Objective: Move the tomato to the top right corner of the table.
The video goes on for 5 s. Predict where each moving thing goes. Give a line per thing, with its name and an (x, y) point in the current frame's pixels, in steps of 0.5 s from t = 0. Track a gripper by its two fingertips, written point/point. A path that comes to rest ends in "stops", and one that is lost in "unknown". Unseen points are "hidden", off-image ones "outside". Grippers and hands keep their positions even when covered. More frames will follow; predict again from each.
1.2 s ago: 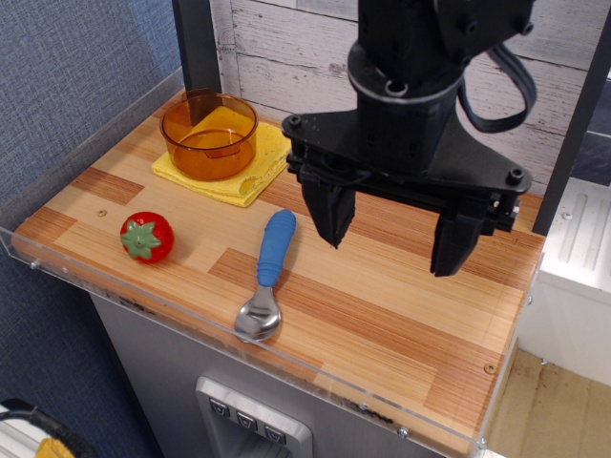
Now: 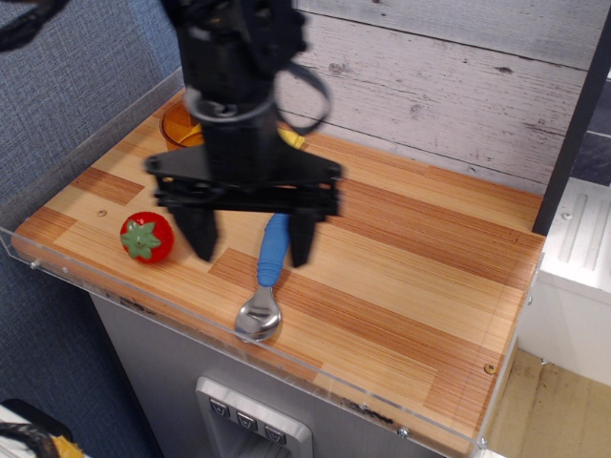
red toy tomato: (147, 238) (147, 238) (147, 238) (147, 238) (145, 237) (143, 237) (141, 237) (137, 235) (153, 221) (209, 211) (265, 202)
black gripper: (206, 260)/(298, 265) (136, 255)/(221, 253) (104, 234)/(182, 239) (94, 226)/(165, 235) (99, 232)/(166, 241) (105, 240)/(170, 248) (106, 247)/(170, 254) (105, 250)/(165, 255) (120, 237)/(186, 240) (175, 227)/(241, 231) (230, 218)/(297, 221)

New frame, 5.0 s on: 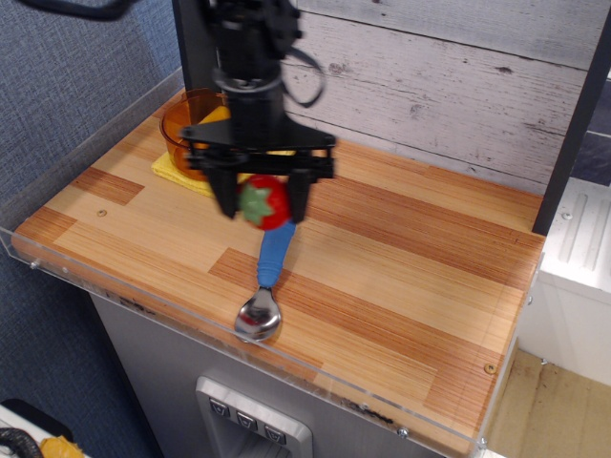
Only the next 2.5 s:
red toy tomato: (265, 202) (327, 207) (390, 212) (439, 218) stops
black gripper: (230, 218)/(297, 221) (293, 221)/(358, 227) (356, 225)/(419, 234) (405, 230)/(468, 240) (403, 228)/(470, 240) (406, 211)/(477, 223)

